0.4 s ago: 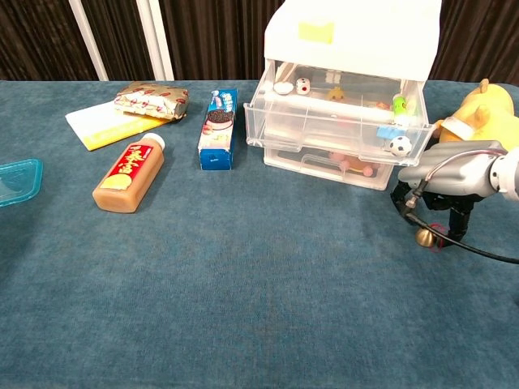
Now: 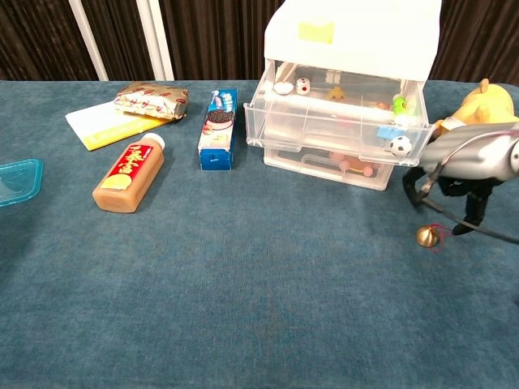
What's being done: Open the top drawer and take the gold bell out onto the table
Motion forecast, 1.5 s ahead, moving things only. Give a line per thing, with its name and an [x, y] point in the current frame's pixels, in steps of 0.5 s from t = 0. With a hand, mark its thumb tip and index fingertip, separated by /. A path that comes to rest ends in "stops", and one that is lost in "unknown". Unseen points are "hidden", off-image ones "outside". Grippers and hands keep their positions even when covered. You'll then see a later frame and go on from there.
five-fingered robot hand: [456, 232]/[417, 205] [517, 166]/[476, 148] outside outside

